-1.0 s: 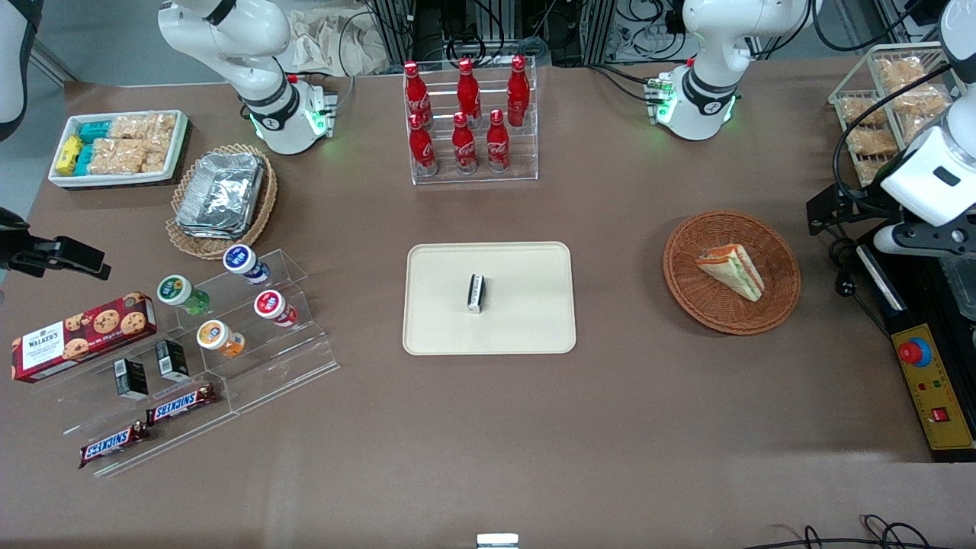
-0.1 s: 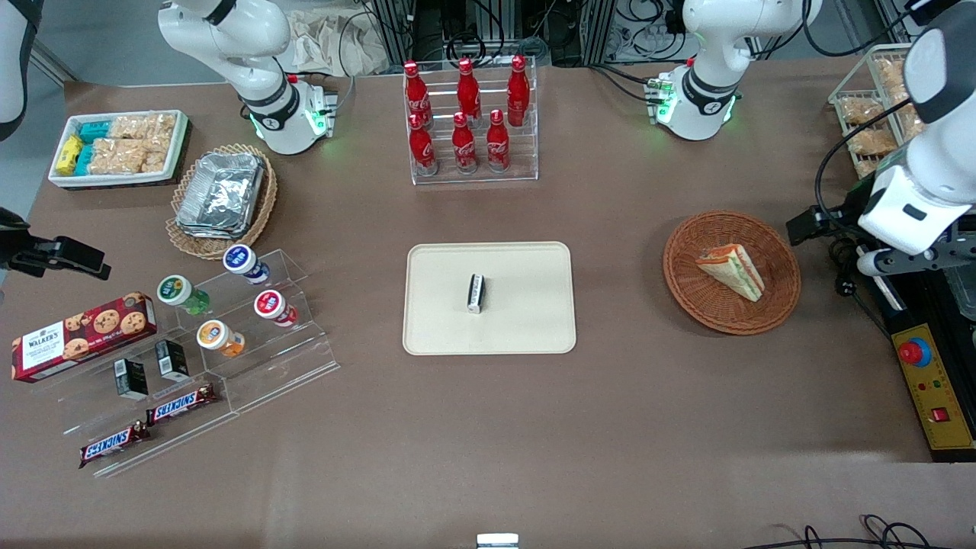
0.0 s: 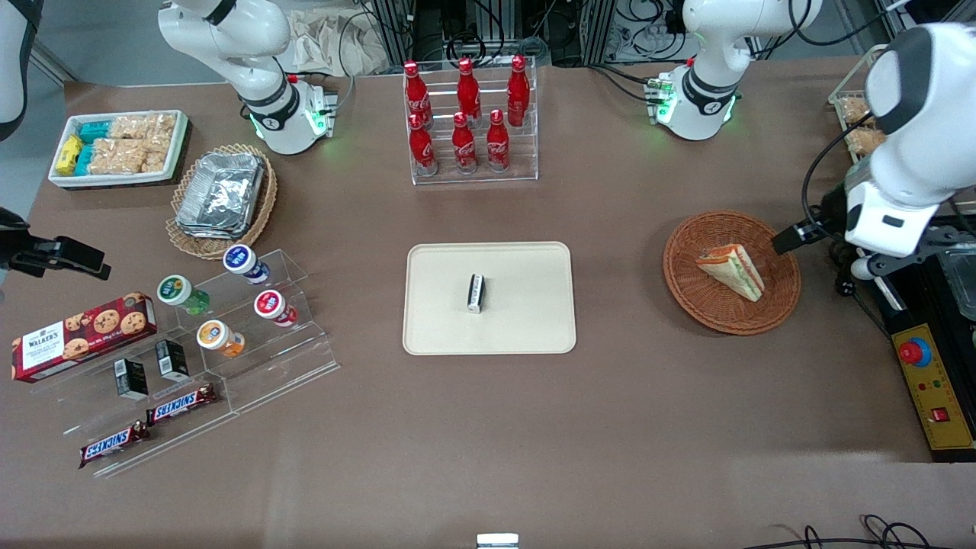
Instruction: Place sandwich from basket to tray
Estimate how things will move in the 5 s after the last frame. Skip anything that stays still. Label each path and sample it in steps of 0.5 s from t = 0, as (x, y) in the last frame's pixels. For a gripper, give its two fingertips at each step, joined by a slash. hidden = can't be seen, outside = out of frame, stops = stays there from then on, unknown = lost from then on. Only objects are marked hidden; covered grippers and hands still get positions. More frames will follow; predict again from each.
triangular sandwich: (732, 270) (732, 270) (732, 270) (732, 270) (732, 270) (732, 270) (732, 270) (718, 264) (677, 247) (637, 229) (608, 246)
gripper: (780, 250)/(828, 230) (782, 262)/(809, 228) (758, 279)/(781, 245) (737, 281)/(758, 249) (733, 280)/(753, 249) (721, 279)/(740, 251) (723, 275)/(732, 263) (714, 262)/(721, 255) (712, 224)/(723, 218) (640, 188)/(655, 188) (554, 233)/(567, 235)

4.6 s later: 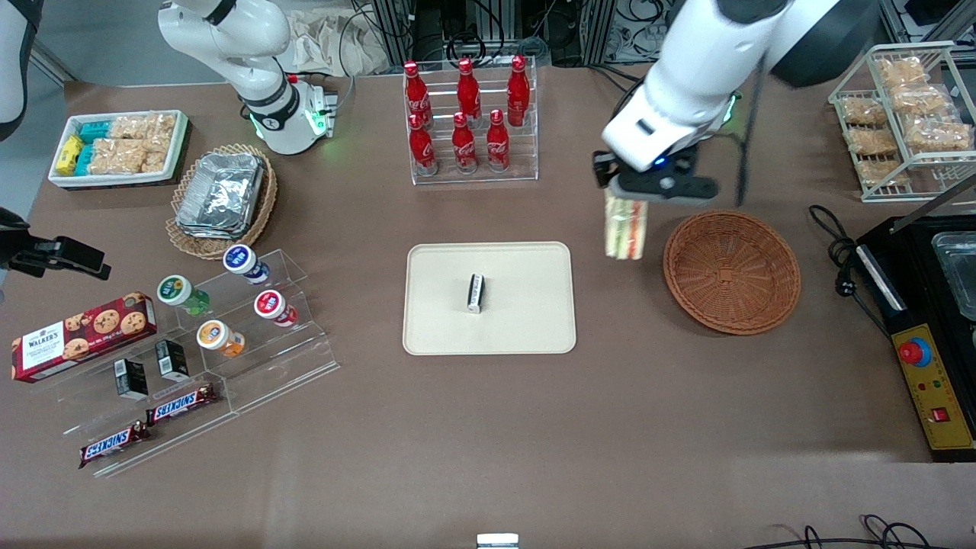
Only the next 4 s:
triangular sandwich: (625, 224) (601, 254) (578, 284) (559, 307) stops
gripper: (612, 199)/(627, 200) (546, 250)/(558, 252) (548, 280)/(559, 282) (552, 292)/(563, 292) (550, 294)/(560, 294) (542, 298)/(564, 298) (533, 299)/(573, 298) (567, 284)/(616, 287) (694, 264)/(757, 267)

